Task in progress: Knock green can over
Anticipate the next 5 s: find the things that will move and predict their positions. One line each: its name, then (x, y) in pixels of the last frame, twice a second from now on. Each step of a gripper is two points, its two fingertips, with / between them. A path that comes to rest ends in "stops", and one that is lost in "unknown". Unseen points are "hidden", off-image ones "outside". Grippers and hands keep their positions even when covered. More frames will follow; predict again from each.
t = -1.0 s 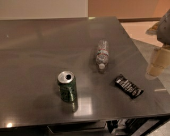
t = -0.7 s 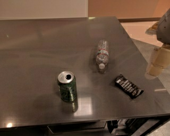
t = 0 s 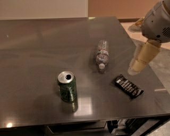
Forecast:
green soda can: (67, 87) (67, 87) (67, 87) (67, 87) (67, 87) (67, 87) (67, 87) (68, 86) (68, 85) (75, 78) (84, 72)
robot gripper: (131, 73)/(128, 29) (111, 74)/(107, 30) (95, 80)/(90, 37) (82, 88)/(75, 45) (77, 96)/(67, 52) (74, 101)/(62, 57) (73, 104)/(60, 59) (69, 99)/(60, 67) (66, 92)/(62, 71) (74, 85)/(68, 64) (84, 79)/(76, 60)

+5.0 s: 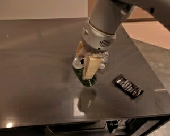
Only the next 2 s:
green soda can: (84, 72) (88, 73) (88, 76) (88, 78) (87, 78)
robot gripper: (84, 79)/(76, 60) (88, 80)/(78, 63) (89, 84)/(77, 67) (88, 86)/(76, 70) (87, 87)/(76, 70)

